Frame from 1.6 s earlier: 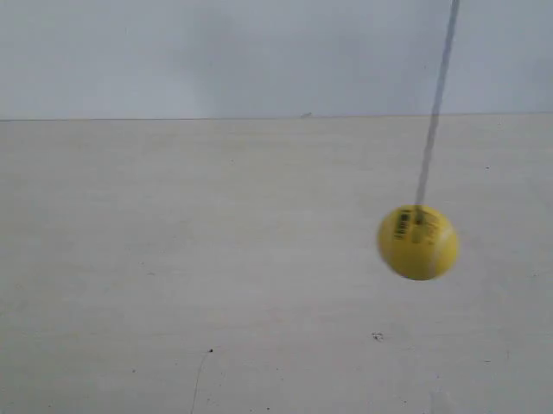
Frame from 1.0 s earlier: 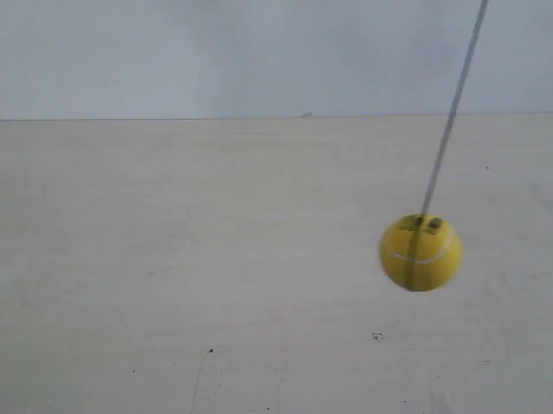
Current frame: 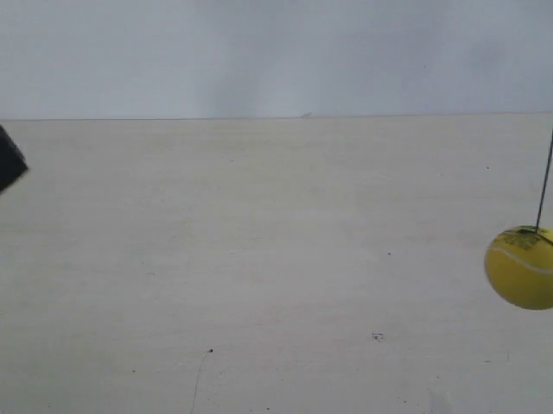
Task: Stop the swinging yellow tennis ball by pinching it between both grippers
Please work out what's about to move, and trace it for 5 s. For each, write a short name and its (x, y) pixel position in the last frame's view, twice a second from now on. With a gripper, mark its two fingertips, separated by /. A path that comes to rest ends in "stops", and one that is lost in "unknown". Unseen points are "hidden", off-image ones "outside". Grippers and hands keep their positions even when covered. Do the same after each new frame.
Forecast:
yellow tennis ball: (528, 267) (486, 252) (445, 237) (414, 225) (425, 227) (436, 229) (426, 229) (387, 226) (363, 243) (364, 265) (366, 287)
robot's left gripper: (16, 159)/(17, 163) (135, 243)/(136, 246) (207, 248)/(208, 253) (288, 271)/(290, 276) (284, 256)/(287, 259) (316, 252)/(319, 256) (312, 254)/(314, 258) (311, 256)/(314, 260) (308, 250)/(310, 254) (322, 283)/(324, 288) (320, 275)/(322, 280)
robot's right gripper: outside (457, 192)/(457, 192) (403, 245)/(403, 245) (399, 247)/(399, 247) (403, 242)/(403, 242) (374, 262)/(374, 262) (394, 246)/(394, 246) (401, 245)/(401, 245) (388, 245)/(388, 245) (381, 259)/(381, 259) (380, 258)/(380, 258)

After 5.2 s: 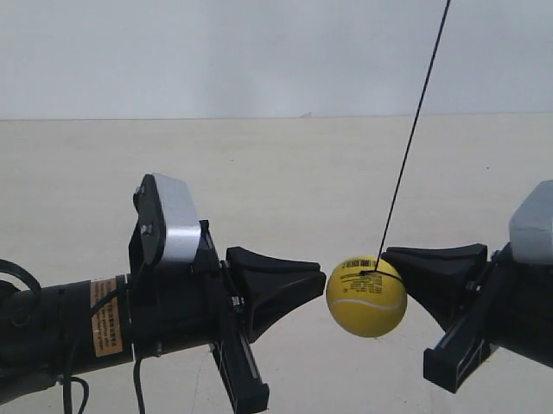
yellow tennis ball: (366, 296) (382, 291) (372, 310) (374, 303) (359, 285) (338, 267) (341, 274) (345, 275) (354, 269) (356, 267) (360, 280)
robot's left gripper: (320, 276)/(322, 280) (313, 275)/(316, 279) (320, 296)/(322, 301) (339, 325)/(340, 330) (400, 320)/(403, 326) (383, 317)/(386, 322) (323, 297)/(326, 302) (304, 271)/(307, 275) (311, 273)/(314, 277) (312, 271)/(315, 275) (322, 292)/(325, 297)
robot's right gripper: (383, 258)/(383, 258) (409, 253)/(409, 253) (386, 271)/(386, 271) (396, 268)/(396, 268) (390, 268)/(390, 268) (374, 282)/(374, 282) (371, 283)/(371, 283) (371, 283)/(371, 283) (371, 283)/(371, 283) (387, 266)/(387, 266) (391, 262)/(391, 262)

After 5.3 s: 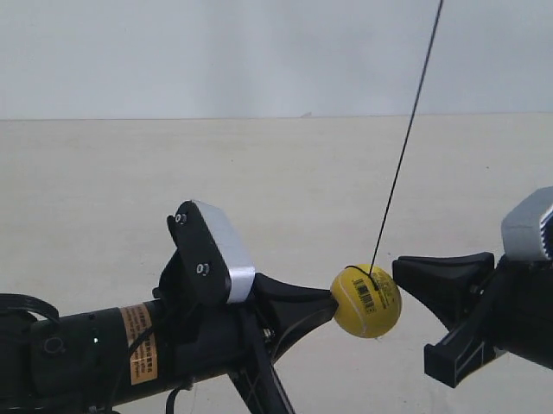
yellow tennis ball: (365, 301) (365, 305) (365, 307) (365, 307) (362, 308) (359, 309) (388, 308) (397, 305) (392, 307) (405, 313) (383, 307)
robot's left gripper: (331, 302)/(334, 307) (332, 300)/(335, 305) (332, 300)/(335, 305) (332, 300)/(335, 305) (332, 300)/(335, 305) (328, 298)/(331, 303) (303, 272)/(306, 276) (252, 208)/(255, 214) (125, 180)/(129, 185) (103, 179)/(107, 185) (7, 112)/(11, 118)
robot's right gripper: (391, 269)/(391, 269) (390, 273)/(390, 273) (389, 275)/(389, 275) (389, 275)/(389, 275) (389, 275)/(389, 275) (388, 274)/(388, 274) (408, 251)/(408, 251) (521, 181)/(521, 181) outside stops

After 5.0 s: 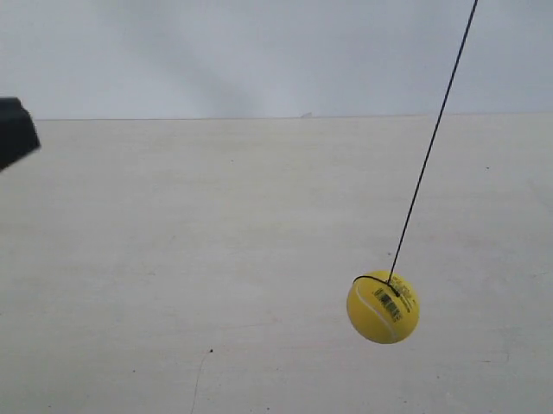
yellow tennis ball: (383, 307) (423, 320) (388, 310) (401, 321) (414, 310) (388, 306) (406, 320) (397, 314) (393, 315) (404, 325) (402, 326)
robot's left gripper: (7, 112)/(11, 118) outside outside outside outside outside outside outside stops

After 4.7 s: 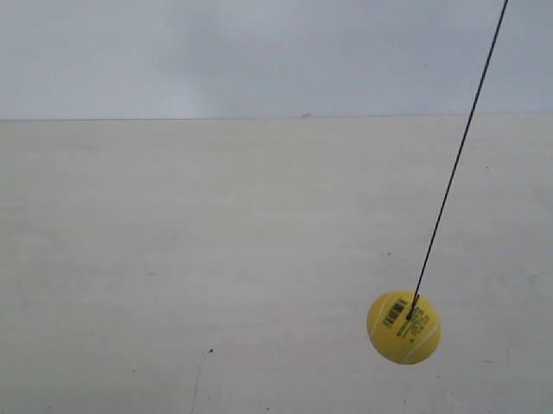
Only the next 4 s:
yellow tennis ball: (404, 327) (400, 326) (410, 337) (405, 340) (402, 340) (401, 328) (400, 330) (405, 339) (398, 325)

